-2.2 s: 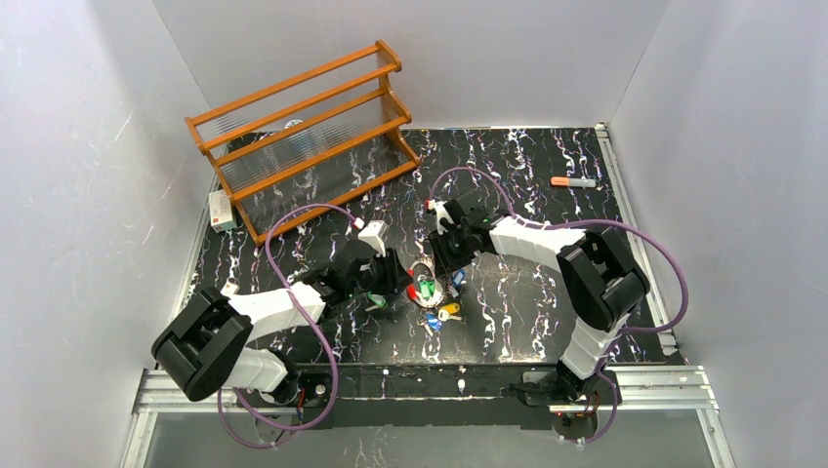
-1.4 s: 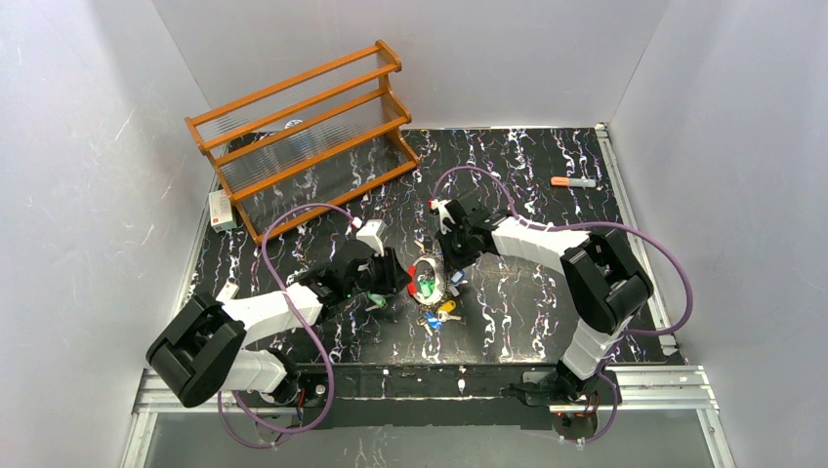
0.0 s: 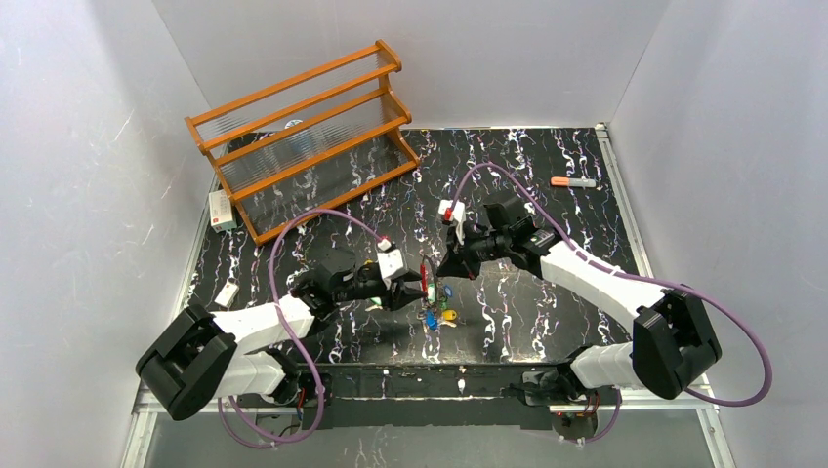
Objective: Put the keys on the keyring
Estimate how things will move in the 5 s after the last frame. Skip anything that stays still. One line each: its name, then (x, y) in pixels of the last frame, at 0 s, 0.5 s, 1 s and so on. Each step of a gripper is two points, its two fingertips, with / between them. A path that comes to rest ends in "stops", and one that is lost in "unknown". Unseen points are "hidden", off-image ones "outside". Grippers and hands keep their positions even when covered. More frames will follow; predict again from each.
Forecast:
large keyring with colored key tags: (432, 290) (432, 302) stops
robot's right gripper: (436, 272)/(436, 272) (434, 280)/(434, 280) (433, 280)/(433, 280) (433, 282)/(433, 282) (434, 284)/(434, 284) (433, 283)/(433, 283) (434, 281)/(434, 280) (446, 283)/(446, 283) (439, 282)/(439, 282) (434, 276)/(435, 276) (450, 265)/(457, 257)

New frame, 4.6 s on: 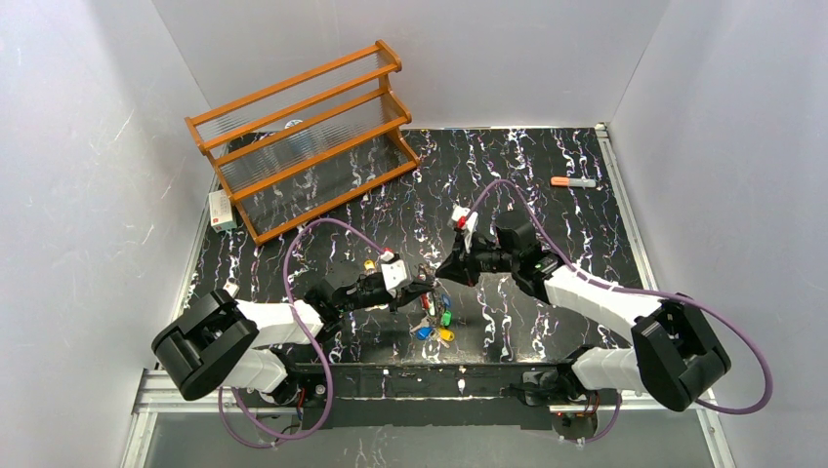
robot's left gripper: (434, 287)/(434, 287) (444, 280)/(444, 280) (437, 286)/(437, 286) (435, 288)/(435, 288) (434, 289)/(434, 289) (429, 293)/(429, 293) (420, 301)/(420, 301) stops
robot's right gripper: (435, 273)/(436, 271) (456, 264)/(464, 257) (452, 267)/(454, 265) (443, 283)/(446, 276) (441, 286)/(441, 286) (441, 282)/(441, 280) (442, 305)/(443, 292) (432, 302)/(434, 284) (428, 299)/(428, 287) (426, 298)/(426, 296) (423, 295)/(423, 295)

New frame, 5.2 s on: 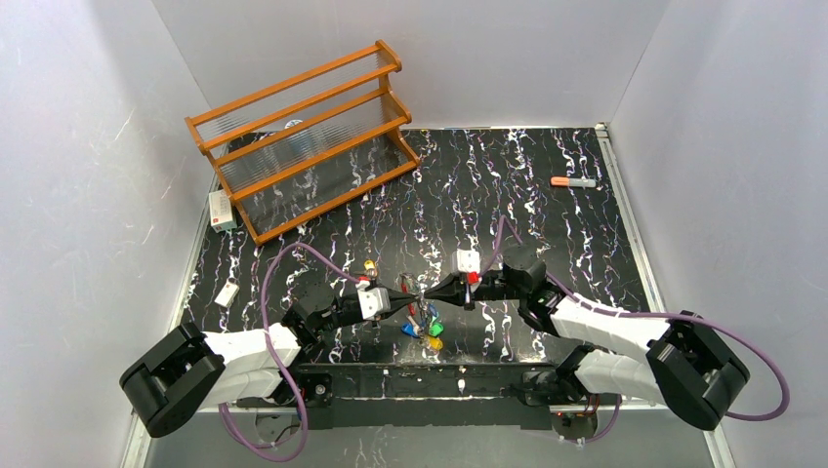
large keyring with colored key tags: (417, 309) (417, 308) (417, 308) (417, 308) (416, 310) (415, 314) (394, 291) (371, 267) (344, 262) (318, 272) (320, 273)
robot's left gripper: (417, 297)/(417, 297) (417, 297)/(417, 297) (418, 300)/(418, 300) (418, 301)/(418, 301) (416, 297)/(416, 297) (412, 294)/(412, 294) (411, 290)/(411, 290) (386, 259)/(386, 259) (338, 254)/(338, 254) (321, 267)/(321, 267) (321, 268)/(321, 268)
robot's right gripper: (424, 294)/(424, 294) (429, 305)/(429, 290) (426, 300)/(426, 283) (424, 292)/(424, 292) (421, 287)/(421, 287) (412, 283)/(412, 283) (427, 264)/(437, 259) (427, 268)/(434, 256) (397, 272)/(409, 264) (379, 292)/(392, 286) (388, 292)/(389, 292)

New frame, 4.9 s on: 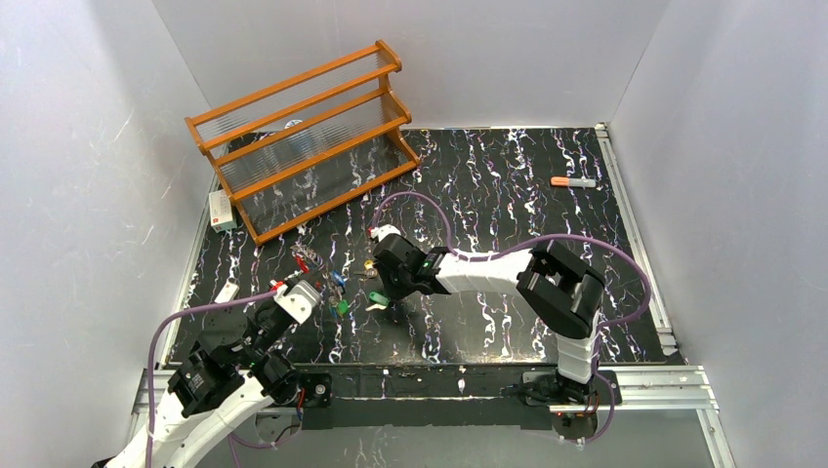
large keyring with colored key tags: (320, 273) (322, 274) (364, 287) (395, 297) (401, 297) (405, 300) stops
key with green tag: (376, 301) (383, 297) (424, 260) (438, 274) (431, 281) (422, 295) (418, 296) (418, 296) (418, 293) (418, 291) (395, 310)
robot's left gripper: (321, 268)/(321, 268) (323, 268)/(323, 268) (364, 277)/(364, 277) (398, 279)/(398, 279) (406, 282)/(406, 282) (412, 287)/(412, 287) stops
robot's right gripper: (386, 293)/(390, 291) (393, 289)/(393, 289) (431, 257)/(431, 257) (449, 264)/(449, 264) (438, 272)/(438, 272) (425, 282)/(425, 282) (418, 283)/(418, 283) (419, 282)/(419, 282) (420, 280)/(420, 280) (420, 281)/(420, 281) (422, 290)/(434, 263)

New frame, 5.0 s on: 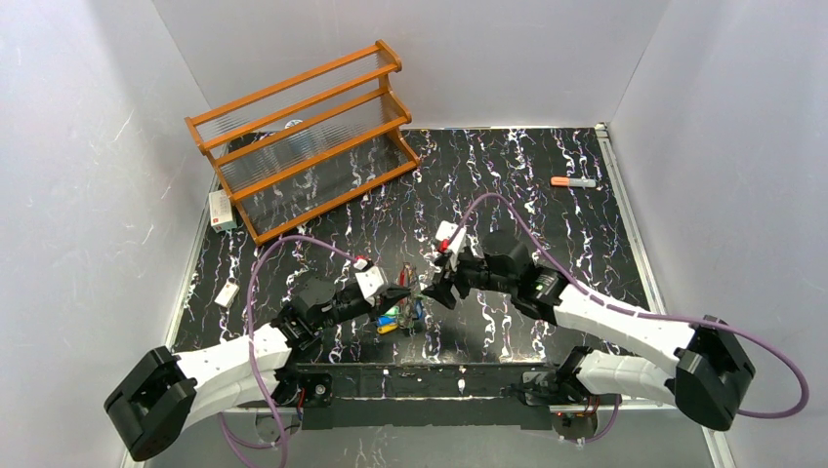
key with green tag: (395, 310) (397, 313) (399, 316) (400, 318) (400, 318) (398, 321) (402, 325) (392, 324) stops
robot's left gripper: (411, 291)/(411, 291) (412, 294)/(412, 294) (414, 299)/(414, 299) (414, 301)/(414, 301) (414, 301)/(414, 301) (408, 279)/(414, 295) (419, 290)/(422, 300) (431, 297)/(433, 305) (431, 298)/(432, 301) (432, 301)/(432, 301) (425, 292)/(425, 292)
robot's right gripper: (422, 290)/(434, 263) (426, 307)/(430, 276) (419, 307)/(419, 294) (417, 300)/(417, 297) (415, 296)/(415, 296) (423, 290)/(423, 290) (442, 301)/(442, 301) (434, 298)/(434, 298) (432, 300)/(432, 300) (431, 300)/(431, 300) (436, 282)/(441, 268)

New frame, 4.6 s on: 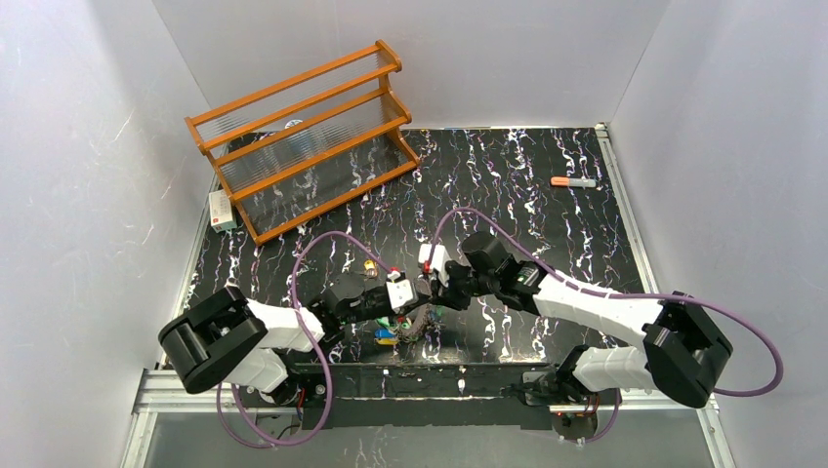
key with green tag: (387, 323) (395, 320) (403, 316) (405, 316) (406, 317) (405, 318) (406, 317) (405, 317) (405, 317) (405, 324) (385, 332)
robot's left gripper: (431, 299)/(431, 299) (422, 292)/(422, 292) (424, 289)/(424, 289) (424, 290)/(424, 290) (423, 293)/(423, 293) (423, 292)/(423, 292) (422, 291)/(422, 291) (422, 291)/(422, 291) (422, 290)/(422, 290) (411, 283)/(420, 303) (422, 296)/(427, 311)
robot's right gripper: (430, 301)/(432, 294) (437, 288)/(440, 273) (433, 292)/(433, 283) (433, 289)/(433, 289) (429, 294)/(429, 294) (432, 301)/(433, 282) (431, 301)/(430, 288) (425, 298)/(424, 284) (423, 293)/(423, 293) (435, 295)/(435, 295) (437, 305)/(437, 305)

